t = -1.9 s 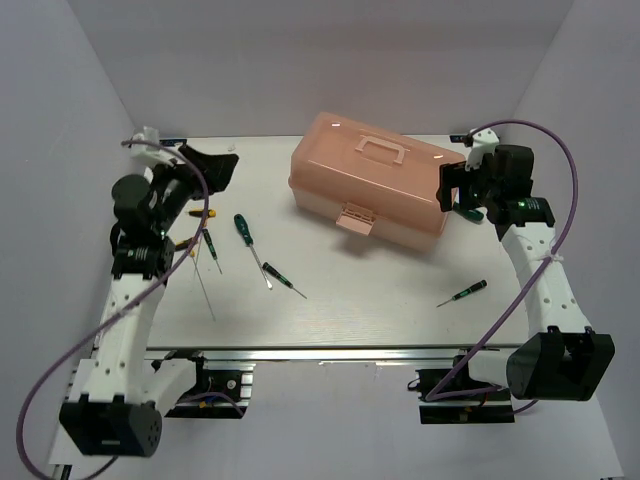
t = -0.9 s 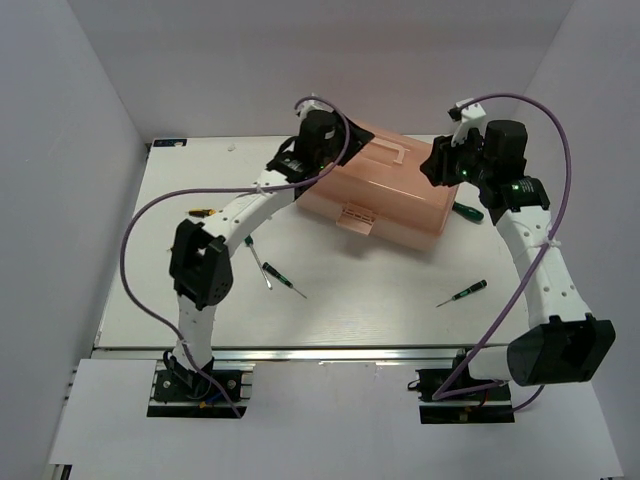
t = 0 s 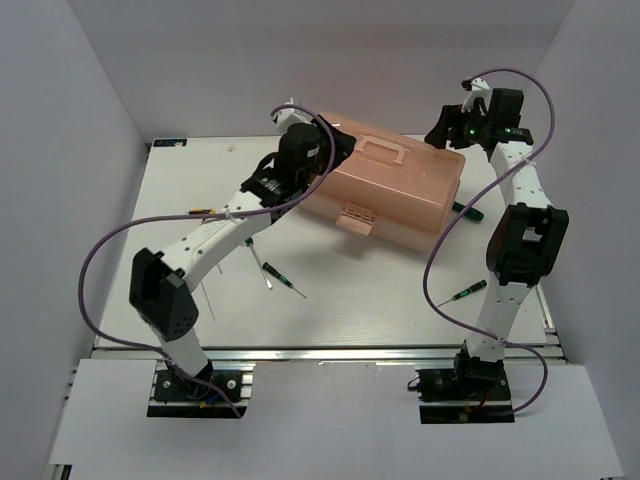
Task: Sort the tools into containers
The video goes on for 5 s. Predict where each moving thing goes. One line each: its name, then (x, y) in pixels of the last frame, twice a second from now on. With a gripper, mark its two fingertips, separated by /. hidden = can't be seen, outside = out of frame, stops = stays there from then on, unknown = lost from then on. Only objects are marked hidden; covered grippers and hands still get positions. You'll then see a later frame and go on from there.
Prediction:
pink plastic toolbox: (376, 183) (373, 190) (366, 204) (356, 209) (349, 211) (345, 212) (343, 213) (343, 213) (348, 211) stops
robot's left gripper: (340, 149)/(353, 139) (328, 164)/(342, 154) (359, 162)/(372, 153) (359, 173)/(374, 163) (355, 180)/(371, 170) (346, 185)/(360, 174) (351, 184)/(358, 176) (348, 179)/(353, 174) (350, 173)/(354, 168) (352, 169)/(355, 165) (352, 166)/(354, 163)
robot's right gripper: (425, 138)/(443, 136) (414, 156)/(424, 152) (394, 191)/(405, 188) (385, 191)/(401, 188) (379, 194)/(394, 190) (372, 201)/(387, 198) (371, 201)/(388, 198) (373, 208)/(393, 201) (362, 193)/(381, 186) (354, 181)/(371, 177) (349, 180)/(365, 177)

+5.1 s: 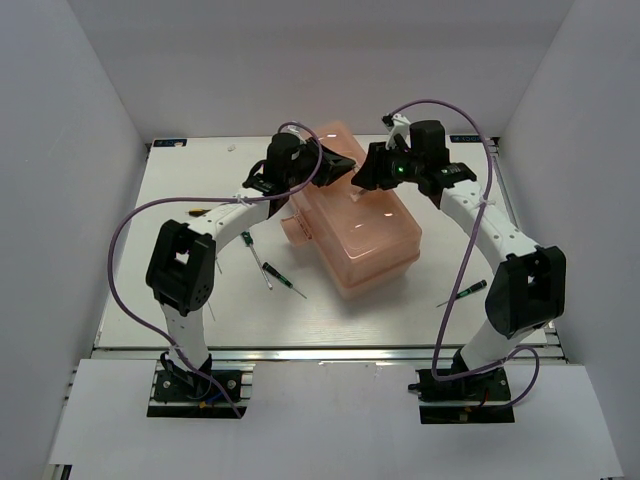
pink plastic toolbox: (351, 210) (353, 207) (361, 199) (373, 190) (380, 186) (381, 186) (380, 179) (361, 180) (360, 182) stops
robot's left gripper: (351, 166)/(354, 162) (318, 146)/(326, 136) (278, 203)/(286, 194) (293, 194)/(303, 186) (305, 189)/(314, 181) (318, 182)/(322, 178) (307, 184)/(309, 182) (266, 183)/(267, 182) (265, 183)/(266, 182) (265, 183)/(267, 181) (260, 171)/(272, 159)
robot's right gripper: (352, 180)/(363, 178) (357, 172)/(359, 172) (379, 144)/(381, 144) (406, 132)/(408, 132) (406, 133)/(407, 133) (406, 135)/(407, 135) (429, 125)/(429, 126) (423, 150)/(424, 151) (431, 146)/(440, 148) (449, 163)/(467, 159) (480, 202)/(499, 189)

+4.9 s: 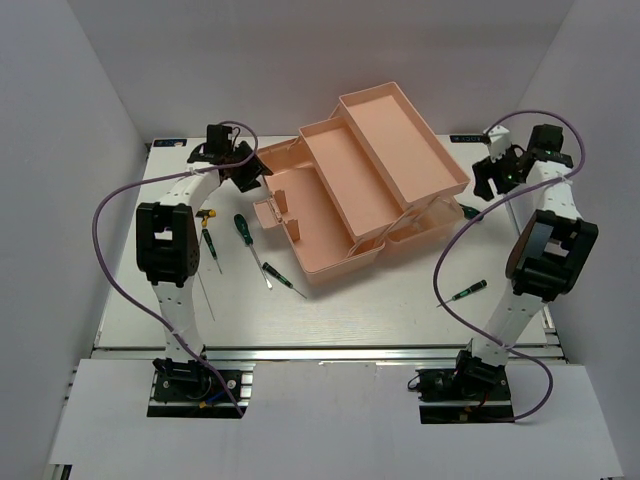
large green screwdriver: (458, 208) (458, 208) (459, 209) (483, 215) (488, 185) (485, 118) (427, 142) (388, 158) stops
large green flathead screwdriver: (252, 249) (252, 249) (252, 249) (252, 249) (252, 249) (252, 249) (251, 250) (250, 252) (244, 247) (281, 182) (343, 158)
robot's left gripper: (260, 184)/(271, 174) (249, 140)/(263, 127) (229, 226)/(242, 214) (234, 264)/(243, 250) (228, 250)/(240, 238) (222, 245)/(238, 235) (226, 229)/(242, 219) (236, 236)/(246, 230) (228, 240)/(236, 237) (255, 156)/(261, 151) (368, 111)/(371, 105)
robot's right gripper: (475, 192)/(495, 179) (465, 220)/(480, 206) (464, 216)/(469, 211) (485, 233)/(492, 229) (488, 205)/(496, 203) (479, 124)/(489, 121) (399, 149)/(414, 146) (396, 146)/(419, 139) (416, 137)/(431, 129) (431, 145)/(431, 145) (436, 155)/(436, 155)

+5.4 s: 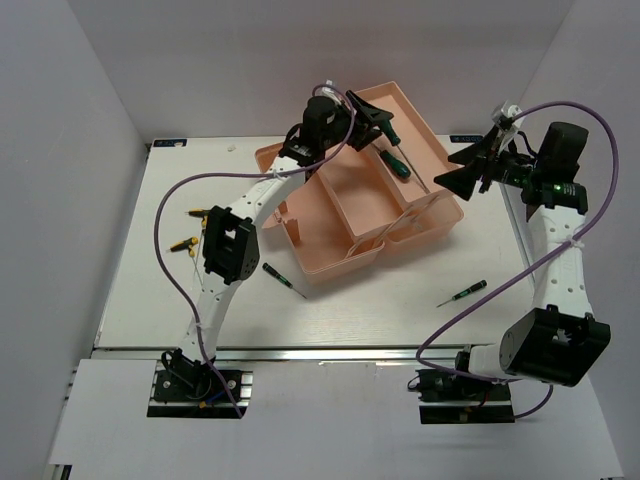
large green flathead screwdriver: (402, 151) (416, 150) (421, 149) (421, 149) (421, 149) (421, 149) (421, 149) (421, 149) hidden hidden hidden
small green-black screwdriver: (463, 293) (463, 293) (463, 293) (463, 293) (458, 289) (424, 285) (372, 224) (345, 183) (350, 199) (345, 200) (344, 200)
small green-black screwdriver: (283, 280) (283, 280) (283, 280) (283, 280) (283, 280) (283, 280) (283, 280) (285, 278) (289, 277) (275, 294) (273, 254)
robot's left gripper: (380, 130)/(390, 114) (336, 104)/(336, 104) (238, 245)/(251, 233) (250, 268)/(263, 257) (254, 277)/(266, 263) (257, 284)/(267, 268) (263, 276)/(274, 260) (275, 278)/(288, 263) (285, 275)/(289, 272) (275, 287)/(277, 286) (261, 265)/(263, 263)
robot's right gripper: (434, 176)/(447, 157) (394, 205)/(394, 203) (444, 290)/(441, 268) (473, 299)/(467, 278) (465, 292)/(462, 285) (436, 291)/(436, 289) (345, 229)/(345, 226) (344, 189)/(356, 184) (348, 187)/(374, 173) (355, 180)/(382, 165) (359, 180)/(386, 166)

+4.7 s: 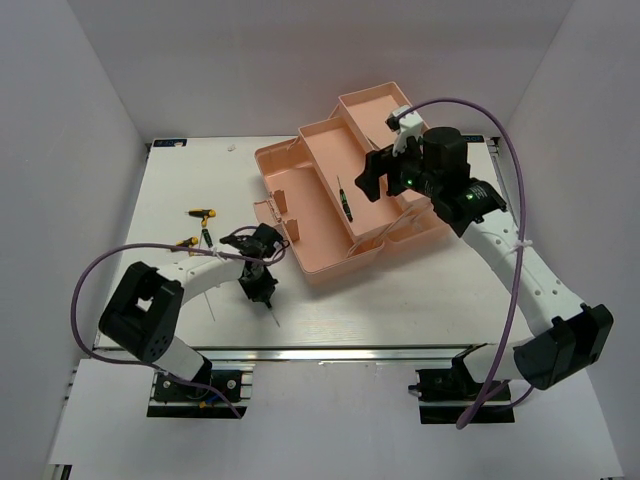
small green-black screwdriver: (267, 303) (277, 227) (351, 154) (369, 179) (377, 180) stops
small green-black screwdriver: (212, 250) (212, 250) hidden (212, 250) (212, 250) (212, 250) (226, 226) (284, 140) (348, 166) (366, 171) (367, 171)
robot's left gripper: (263, 298)/(266, 296) (276, 225)/(279, 223) (349, 157)/(352, 155) (302, 155)/(303, 155) (203, 244)/(217, 238) (209, 252)/(219, 248) (217, 243)/(219, 242) (283, 143)/(285, 142) (338, 164)/(346, 158) (247, 148)/(252, 145) (199, 225)/(212, 222)
robot's right gripper: (356, 179)/(383, 165) (371, 176)/(381, 171) (396, 182)/(398, 180) (382, 202)/(388, 195) (369, 228)/(376, 212) (370, 229)/(378, 211) (372, 225)/(381, 207) (380, 204)/(380, 204) (378, 207)/(388, 193) (367, 208)/(367, 207) (356, 217)/(364, 204)

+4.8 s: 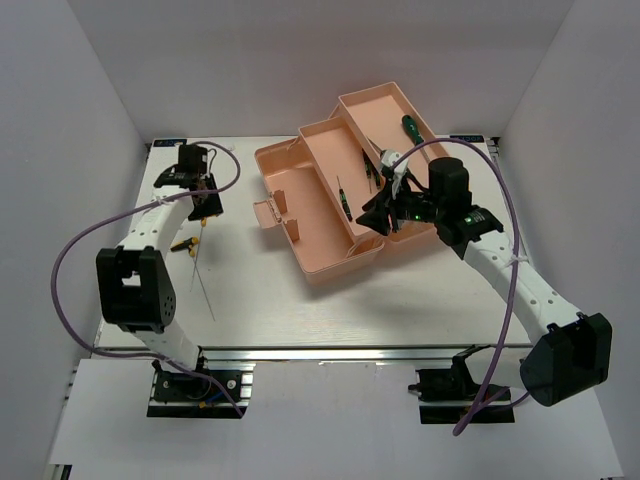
yellow-black T-handle hex key: (200, 238) (200, 238) (200, 238) (209, 230) (228, 199) (292, 191) (308, 204) (314, 209) stops
yellow-black T-handle hex key: (195, 270) (195, 270) (195, 270) (195, 270) (195, 270) (195, 270) (195, 270) (195, 270) (194, 269) (190, 265) (243, 210)
robot's left gripper: (202, 216)/(214, 213) (194, 231)/(207, 228) (200, 223)/(211, 221) (206, 217)/(208, 216) (216, 177)/(218, 176) (287, 169)/(289, 167) (265, 167)/(268, 164) (196, 265)/(209, 258) (184, 263)/(196, 259) (184, 246)/(184, 246) (210, 193)/(211, 192)
robot's right gripper: (356, 218)/(362, 207) (358, 220)/(366, 207) (358, 213)/(366, 200) (356, 216)/(366, 198) (351, 215)/(351, 215) (341, 221)/(345, 215) (343, 218)/(349, 209) (347, 226)/(354, 209) stops

